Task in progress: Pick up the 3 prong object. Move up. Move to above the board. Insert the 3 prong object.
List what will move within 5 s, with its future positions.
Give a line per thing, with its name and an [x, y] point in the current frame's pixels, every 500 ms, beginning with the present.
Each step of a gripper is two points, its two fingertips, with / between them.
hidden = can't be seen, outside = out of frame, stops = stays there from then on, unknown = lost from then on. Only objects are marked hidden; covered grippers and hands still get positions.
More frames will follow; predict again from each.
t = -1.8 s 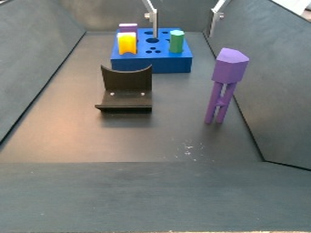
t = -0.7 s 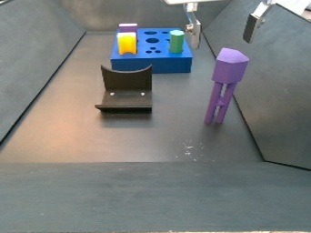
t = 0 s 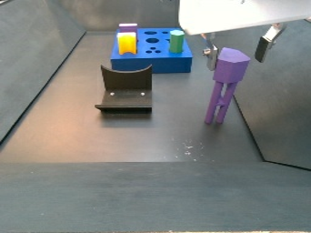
purple three-prong peg: [227, 82] [230, 83] [232, 83] [233, 76] [237, 63] [245, 39] [255, 7] [270, 0] hidden hidden hidden
gripper: [213, 67]/[255, 60] [222, 79]/[239, 76] [223, 79]/[241, 76] [221, 77]/[239, 75] [227, 57]/[246, 55] [235, 32]/[256, 31] outside outside outside outside outside

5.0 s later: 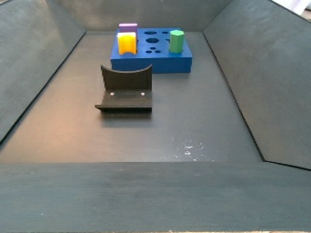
purple three-prong peg: hidden hidden hidden hidden hidden hidden [160, 0] [159, 0] [158, 1] [155, 7] [152, 15]
gripper: outside outside outside outside outside outside outside outside outside outside [146, 5]/[160, 7]

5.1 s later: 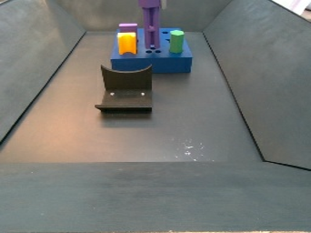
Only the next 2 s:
purple three-prong peg: [151, 17] [152, 19] [154, 21] [152, 21] [154, 23]
gripper: [146, 6]/[159, 7] [145, 11]/[158, 13] [149, 11]/[162, 13] [147, 10]/[159, 12] [150, 14]/[163, 15]

